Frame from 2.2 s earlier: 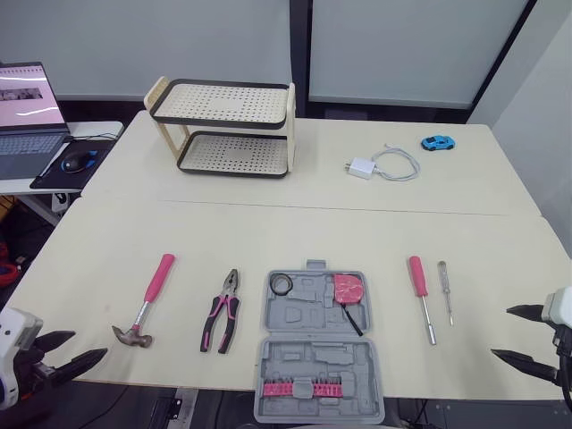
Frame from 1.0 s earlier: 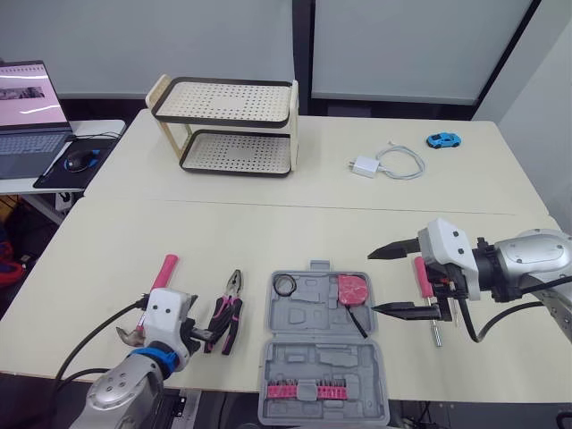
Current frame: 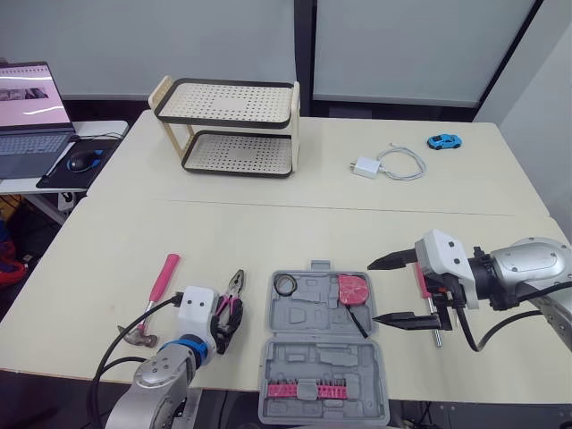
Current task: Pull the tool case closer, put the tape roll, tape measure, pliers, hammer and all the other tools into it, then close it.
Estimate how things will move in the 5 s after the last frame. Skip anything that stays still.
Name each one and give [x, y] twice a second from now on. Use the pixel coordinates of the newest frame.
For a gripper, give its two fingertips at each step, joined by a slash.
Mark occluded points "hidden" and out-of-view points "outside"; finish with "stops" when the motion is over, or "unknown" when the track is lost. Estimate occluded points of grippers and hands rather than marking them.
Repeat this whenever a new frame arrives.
pink and black pliers: [228, 311] [258, 299] [288, 287] [310, 294] [315, 295] [313, 297] [314, 301] [315, 306] [316, 310] [310, 312] [309, 314]
left gripper: [221, 305]/[241, 306] [257, 289]/[267, 304] [294, 273]/[292, 302] [316, 282]/[315, 307] [321, 283]/[321, 307] [319, 285]/[319, 309] [301, 288]/[297, 320] [278, 293]/[270, 334] [256, 297]/[243, 348] [259, 294]/[248, 345] [262, 292]/[251, 343]
right gripper: [366, 267]/[372, 319] [381, 275]/[381, 327] [395, 282]/[390, 334] [346, 276]/[339, 320] [330, 280]/[326, 310] [326, 287]/[324, 306] [327, 292]/[326, 308] [329, 298]/[328, 310] [332, 304]/[331, 313] [326, 307]/[325, 315] [323, 308]/[322, 313]

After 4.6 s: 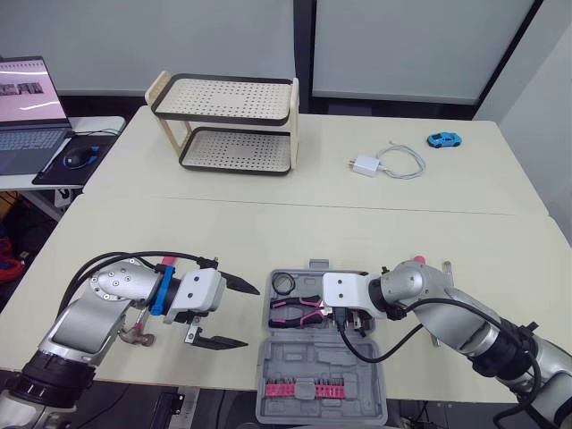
left gripper: [260, 293]/[248, 344] [262, 291]/[252, 342] [262, 294]/[254, 344] [261, 295]/[254, 345] [242, 290]/[243, 337] [189, 284]/[204, 322] [135, 285]/[159, 317] [123, 298]/[146, 331] [110, 311]/[132, 346] [170, 320]/[184, 342] [231, 330]/[235, 338]
right gripper: [325, 307]/[324, 315] [323, 308]/[321, 313] [320, 309]/[319, 314] [316, 310]/[316, 315] [318, 297]/[318, 300] [365, 280]/[366, 282] [439, 290]/[438, 300] [478, 303]/[471, 331] [517, 316]/[504, 362] [465, 325]/[457, 353] [412, 334]/[409, 343]

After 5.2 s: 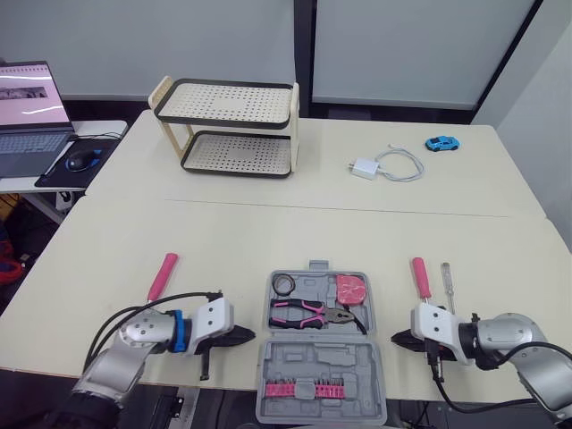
pink and black pliers: [308, 315] [308, 315] [312, 312] [314, 301] [314, 286] [312, 280] stops
grey tool case: [319, 344] [319, 344] [324, 341] [324, 330] [321, 315] [319, 308] stops
black tape roll: [283, 284] [283, 284] [286, 282] [289, 271] [292, 257] [291, 252] stops
pink tape measure: [350, 289] [350, 289] [353, 287] [355, 278] [355, 268] [353, 263] [351, 261] stops
left gripper: [255, 333]/[256, 336] [268, 328]/[270, 332] [275, 329]/[277, 331] [278, 316]/[279, 318] [277, 299]/[279, 301] [277, 292]/[279, 294] [277, 291]/[279, 293] [268, 293]/[270, 295] [211, 280]/[214, 286] [96, 322]/[120, 341] [80, 326]/[110, 346]
right gripper: [391, 337]/[391, 340] [371, 334]/[370, 337] [369, 332]/[369, 335] [369, 322]/[368, 324] [366, 311]/[365, 313] [364, 304]/[363, 306] [363, 301]/[362, 303] [371, 298]/[370, 300] [418, 288]/[417, 291] [507, 302]/[496, 319] [519, 300]/[496, 331]

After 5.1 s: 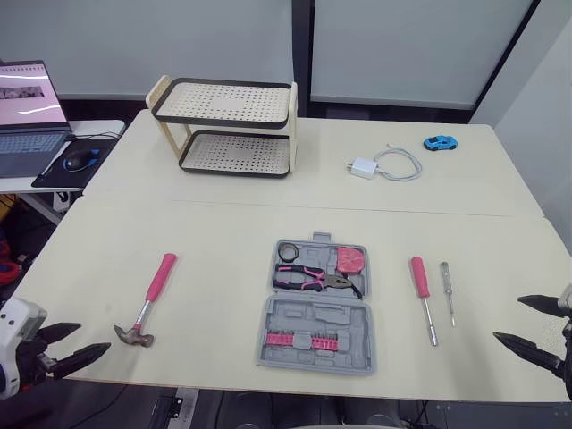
clear tester screwdriver: [447, 292] [447, 292] [447, 292] [447, 292] [447, 292] [447, 292] [445, 278] [402, 277] [330, 307] [307, 307] [307, 306]
left gripper: [81, 324]/[112, 343] [89, 319]/[118, 340] [145, 295]/[165, 328] [240, 265]/[244, 315] [270, 267]/[269, 322] [278, 263]/[277, 319] [267, 263]/[266, 316] [243, 273]/[241, 325] [237, 285]/[232, 338] stops
right gripper: [517, 298]/[492, 332] [517, 296]/[491, 328] [508, 297]/[480, 326] [481, 290]/[450, 306] [459, 283]/[435, 285] [452, 285]/[439, 286] [447, 273]/[441, 275] [404, 274]/[400, 279] [332, 305]/[330, 309] [305, 306]/[304, 310] [304, 303]/[303, 308]

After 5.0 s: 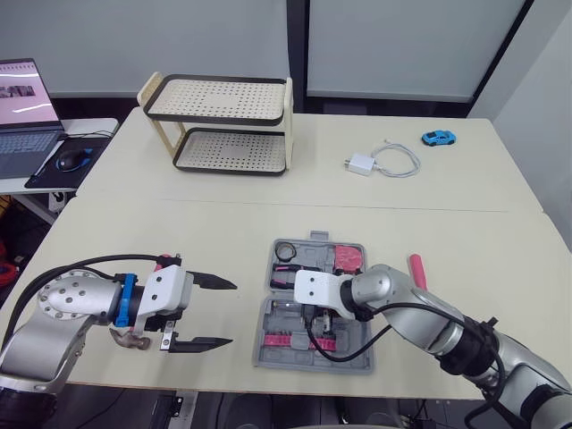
pink-handled hammer: [148, 303] [148, 303] [148, 303] [148, 303] [148, 303] [148, 303] [148, 303] [148, 303] [148, 303] [148, 303] [166, 302]
left gripper: [238, 287]/[233, 340] [238, 290]/[233, 342] [238, 290]/[233, 342] [238, 292]/[234, 344] [176, 278]/[188, 317] [101, 313]/[125, 339] [73, 337]/[99, 359] [84, 328]/[113, 346] [102, 316]/[133, 328] [120, 304]/[154, 310] [146, 302]/[174, 305]
right gripper: [304, 303]/[303, 308] [301, 302]/[300, 306] [304, 305]/[303, 309] [305, 306]/[304, 310] [356, 286]/[356, 289] [436, 306]/[432, 322] [479, 321]/[464, 356] [453, 306]/[439, 351] [402, 287]/[397, 336] [352, 268]/[355, 322] [340, 264]/[346, 319]

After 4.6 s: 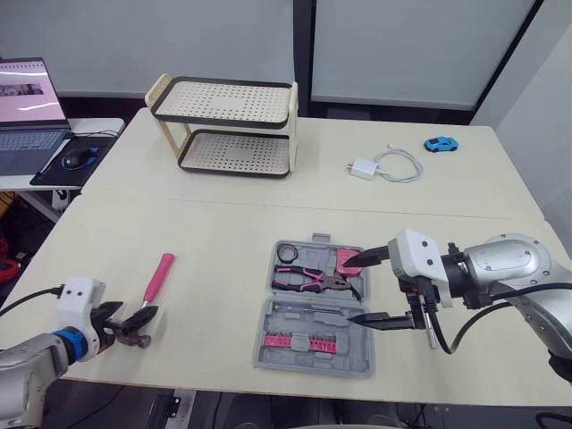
pink-handled hammer: [148, 303] [170, 301] [191, 299] [213, 298] [221, 295] stops
left gripper: [123, 302]/[158, 307] [152, 302]/[178, 305] [181, 301]/[198, 303] [210, 300]/[218, 301] [217, 297]/[225, 297] [220, 296]/[228, 296] [209, 296]/[244, 297] [190, 286]/[220, 306] [184, 294]/[213, 297] [193, 307]/[229, 290] [206, 305]/[232, 302]
right gripper: [342, 265]/[347, 319] [339, 264]/[345, 319] [336, 263]/[344, 318] [333, 262]/[342, 318] [336, 265]/[345, 321] [336, 265]/[346, 321] [337, 265]/[347, 320] [337, 263]/[345, 319] [338, 266]/[341, 321] [339, 273]/[338, 326] [337, 277]/[335, 331]

